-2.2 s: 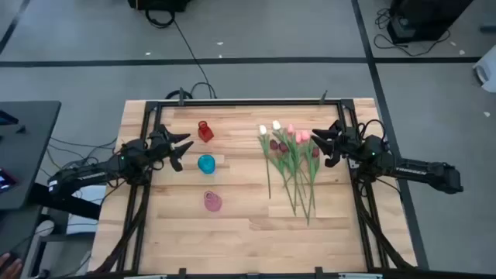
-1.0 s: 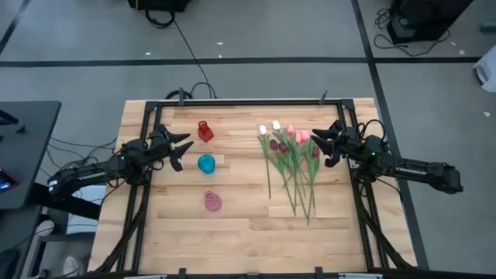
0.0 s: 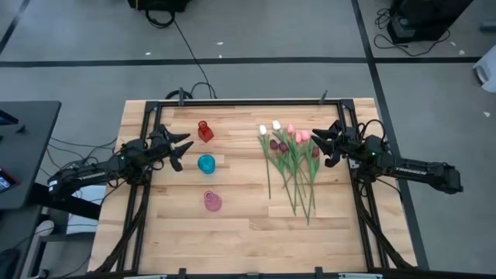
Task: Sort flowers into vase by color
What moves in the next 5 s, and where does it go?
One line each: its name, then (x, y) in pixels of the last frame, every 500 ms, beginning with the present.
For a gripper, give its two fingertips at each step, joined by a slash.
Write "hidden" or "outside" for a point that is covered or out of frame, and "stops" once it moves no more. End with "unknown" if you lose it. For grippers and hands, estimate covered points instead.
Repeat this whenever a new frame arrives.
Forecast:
robot's left gripper: (190, 135)/(194, 142) (190, 134)/(193, 141) (184, 128)/(187, 135) (194, 136)/(195, 142) (218, 137)/(220, 144) (247, 158)/(249, 167) (257, 159)/(261, 167) (275, 159)/(279, 167) (277, 150)/(283, 155) (261, 154)/(268, 157) (266, 153)/(273, 156)
robot's right gripper: (311, 136)/(312, 130) (311, 136)/(312, 130) (311, 136)/(312, 130) (314, 134)/(314, 128) (316, 135)/(316, 129) (313, 143)/(312, 136) (310, 147)/(309, 139) (307, 145)/(307, 137) (306, 142)/(307, 135) stops

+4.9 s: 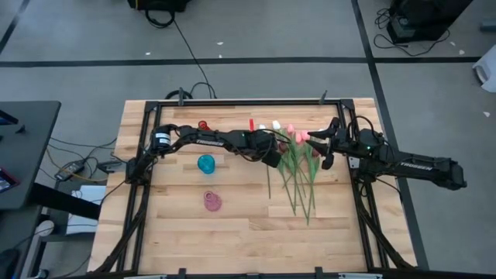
white tulip: (266, 157) (266, 157) (266, 157) (266, 155) (265, 152) (262, 147) (260, 137) (259, 134) (258, 134) (245, 130) (228, 124)
robot's left gripper: (261, 153)/(268, 156) (288, 163)/(293, 166) (270, 161)/(276, 164) (263, 154)/(270, 157) (262, 156)/(263, 156) (263, 149)/(263, 150) (249, 129)/(249, 129) (259, 124)/(259, 124) (270, 137)/(270, 137) (241, 132)/(241, 132) (229, 121)/(229, 121)
robot's right gripper: (305, 140)/(307, 133) (306, 138)/(308, 130) (306, 137)/(308, 130) (306, 137)/(308, 129) (306, 137)/(308, 129) (306, 137)/(308, 129) (306, 137)/(308, 129) (306, 137)/(308, 130) (305, 140)/(307, 133) (309, 131)/(312, 123) (297, 129)/(299, 121)

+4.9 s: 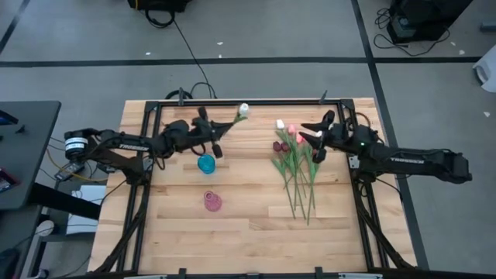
white tulip: (229, 126) (223, 112) (210, 99) (201, 95) (199, 105) (203, 104) (205, 102) (205, 98) stops
robot's left gripper: (233, 123)/(233, 123) (225, 114)/(225, 114) (208, 99)/(208, 99) (202, 103)/(202, 103) (200, 110)/(200, 110) (204, 110)/(204, 110) (202, 108)/(205, 112) (214, 120)/(219, 125) (234, 125)/(238, 131) (256, 136)/(260, 142) (267, 146)/(272, 151)
robot's right gripper: (299, 131)/(301, 124) (296, 118)/(300, 111) (297, 115)/(301, 109) (297, 116)/(300, 109) (297, 116)/(300, 109) (294, 118)/(297, 111) (293, 118)/(297, 111) (294, 116)/(298, 111) (294, 117)/(298, 111) (292, 122)/(296, 116) (303, 118)/(307, 112)

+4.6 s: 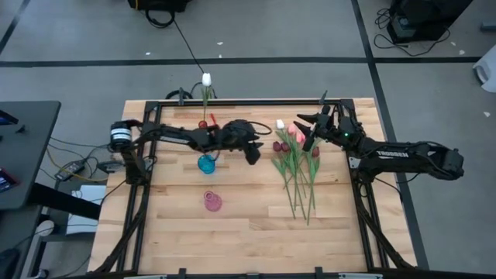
pink tulip: (294, 160) (294, 160) (294, 160) (294, 160) (293, 160) (292, 160) (289, 160) (277, 156) stops
pink tulip: (309, 164) (309, 164) (309, 164) (309, 164) (304, 167) (298, 173) (295, 175) (288, 183) (284, 188) stops
white tulip: (290, 154) (290, 154) (290, 154) (290, 154) (289, 154) (285, 154) (281, 154) (273, 154) stops
white tulip: (302, 157) (302, 157) (302, 157) (302, 157) (306, 161) (302, 164) (279, 160) (262, 166) (261, 170) stops
dark red tulip: (312, 180) (312, 180) (312, 180) (312, 180) (315, 186) (319, 196) stops
dark red tulip: (295, 176) (295, 176) (295, 176) (295, 176) (292, 175) (283, 169) (270, 160) (255, 158) (255, 162) stops
robot's left gripper: (259, 138)/(262, 144) (272, 150)/(276, 155) (284, 175)/(287, 181) (285, 182)/(289, 188) (283, 181)/(283, 182) (269, 168)/(269, 168) (259, 161)/(259, 161) (237, 151)/(237, 151) (255, 165)/(257, 167) (267, 156)/(271, 161) (271, 159)/(275, 164)

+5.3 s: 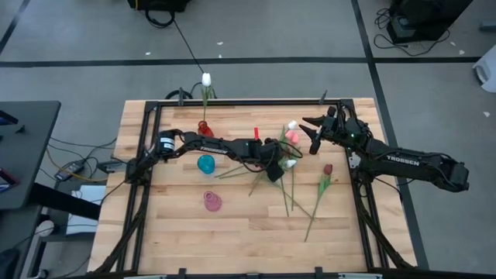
pink tulip: (275, 157) (275, 152) (274, 141) (262, 126) (239, 131) (216, 140) (212, 135) (214, 126) (212, 126) (212, 133) (211, 142)
pink tulip: (284, 188) (276, 181) (266, 173) (252, 168) (255, 171) stops
robot's left gripper: (271, 157)/(274, 162) (271, 160)/(271, 160) (267, 142)/(268, 142) (260, 125)/(261, 126) (241, 131)/(242, 132) (218, 141)/(219, 142) (210, 135)/(211, 136) (215, 130)/(216, 131) (214, 132)/(214, 133) (214, 139)/(214, 140) (213, 147)/(213, 148)
robot's right gripper: (299, 125)/(302, 119) (299, 125)/(302, 119) (301, 126)/(304, 119) (301, 127)/(304, 120) (300, 129)/(303, 122) (303, 120)/(306, 113) (296, 114)/(299, 107) (287, 112)/(291, 105) stops

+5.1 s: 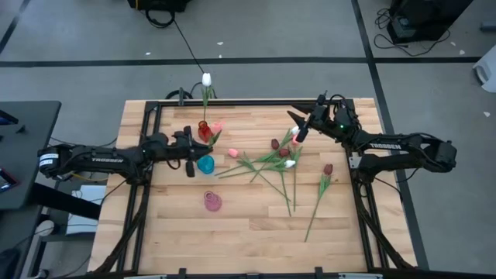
pink tulip: (257, 172) (257, 172) (257, 172) (257, 172) (257, 172) (257, 172) (257, 172) (256, 172) (247, 162) (238, 152) (223, 157)
robot's left gripper: (213, 147)/(213, 150) (211, 150)/(212, 157) (207, 153)/(208, 161) (203, 168)/(204, 176) (201, 177)/(202, 184) (204, 174)/(204, 181) (204, 174)/(204, 181) (204, 173)/(205, 181) (206, 174)/(206, 183) (208, 171)/(207, 180) (213, 170)/(212, 179)
robot's right gripper: (287, 111)/(291, 104) (287, 112)/(290, 106) (287, 112)/(290, 106) (284, 127)/(286, 121) (284, 151)/(287, 145) (269, 175)/(270, 168) (258, 181)/(260, 174) (265, 180)/(267, 177) (265, 167)/(266, 166) (250, 150)/(250, 149) (226, 162)/(226, 161)

